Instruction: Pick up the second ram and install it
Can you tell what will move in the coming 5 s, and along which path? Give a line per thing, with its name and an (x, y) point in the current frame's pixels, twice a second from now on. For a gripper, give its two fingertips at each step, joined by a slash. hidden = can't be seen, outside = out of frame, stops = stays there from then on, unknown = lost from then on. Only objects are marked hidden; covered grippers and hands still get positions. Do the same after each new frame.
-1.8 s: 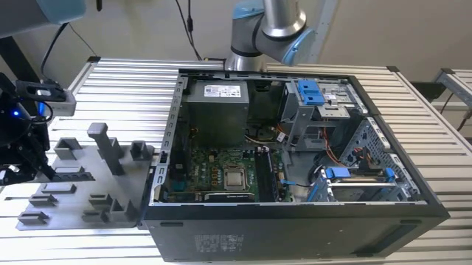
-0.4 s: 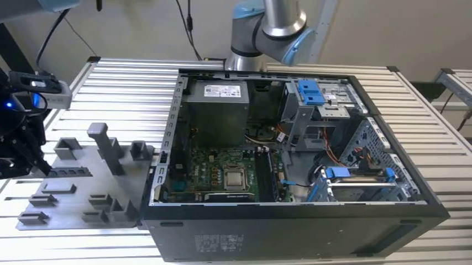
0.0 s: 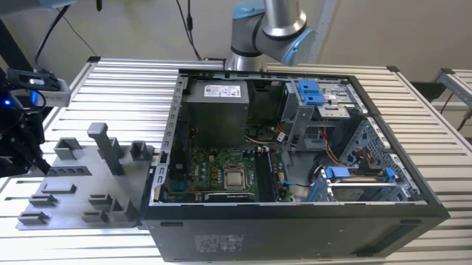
RAM stick: (49, 172) (48, 170) (46, 169) (45, 168) (44, 167) (44, 166) (43, 166) (42, 165) (39, 162) (36, 158) (32, 154)
gripper: (44, 172)/(43, 174) (43, 170)/(42, 172) (42, 169)/(41, 171) (41, 168)/(40, 170) (40, 167)/(39, 169) (39, 166)/(38, 168) (38, 165)/(37, 167) (38, 165)/(37, 167) (36, 163)/(35, 165) (33, 159)/(32, 161) (29, 154)/(28, 156)

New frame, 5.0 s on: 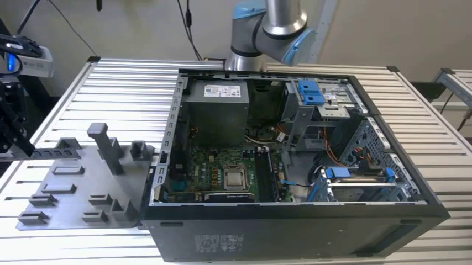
RAM stick: (32, 154) (28, 150) (24, 146) (19, 142) (15, 137) (11, 131) (6, 124) (1, 118) (0, 111) (0, 105) (0, 105)
gripper: (29, 154)/(28, 156) (24, 149)/(23, 151) (20, 145)/(19, 147) (17, 142)/(16, 144) (14, 137)/(12, 140) (9, 132)/(7, 134) (3, 125)/(1, 127) outside outside outside outside

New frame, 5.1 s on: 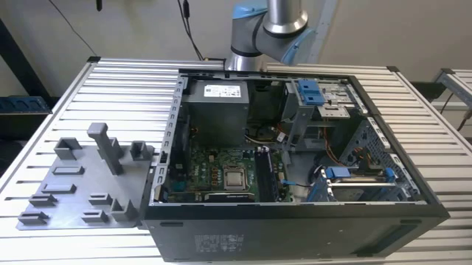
RAM stick: (0, 105) (1, 106) (10, 106) (24, 106) (35, 106) (44, 106) (54, 106) (64, 107) (76, 107) (87, 107) (98, 107)
gripper: outside outside (7, 105)/(5, 107) (20, 105)/(19, 107) (32, 105)/(30, 107) (41, 105)/(40, 107) (50, 105)/(49, 107) (60, 105)/(59, 107) (72, 105)/(71, 107) (84, 105)/(83, 107) (96, 105)/(95, 107)

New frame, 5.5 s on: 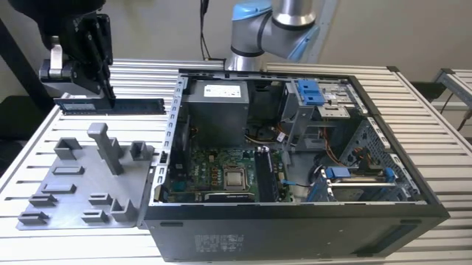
RAM stick: (110, 107) (121, 107) (133, 107) (144, 107) (156, 107) (167, 107) (178, 107) (189, 107) (198, 107) (209, 107) (219, 107)
gripper: (107, 105)/(106, 107) (117, 105)/(117, 107) (129, 105)/(128, 107) (141, 105)/(140, 107) (151, 105)/(151, 107) (162, 105)/(162, 107) (173, 105)/(173, 107) (184, 105)/(184, 107) (194, 105)/(194, 107) (204, 105)/(205, 106) (215, 104)/(215, 106)

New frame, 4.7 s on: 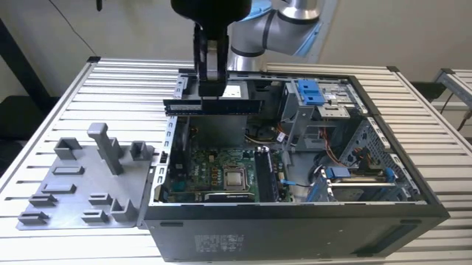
RAM stick: (213, 107) (224, 107) (234, 107) (245, 107) (255, 107) (267, 107) (277, 107) (285, 107) (288, 107) (292, 107) (297, 107)
gripper: (209, 104)/(209, 106) (219, 104)/(219, 106) (231, 104)/(231, 106) (240, 104)/(240, 106) (249, 104)/(250, 106) (261, 104)/(261, 106) (273, 104)/(274, 106) (279, 104)/(279, 106) (281, 104)/(281, 106) (285, 104)/(286, 106) (291, 104)/(291, 105)

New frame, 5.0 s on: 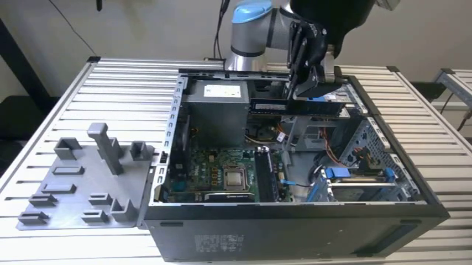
RAM stick: (297, 107) (297, 107) (297, 107) (297, 106) (295, 103) (294, 99) (292, 94) (290, 90) (288, 85) (286, 81) (286, 77)
gripper: (291, 104)/(291, 105) (291, 104)/(292, 105) (291, 104)/(292, 105) (291, 103)/(291, 104) (289, 99)/(290, 101) (288, 95)/(289, 97) (287, 92)/(287, 94) (285, 87)/(286, 89) (283, 82)/(283, 83) (281, 76)/(281, 78) (280, 73)/(281, 75)

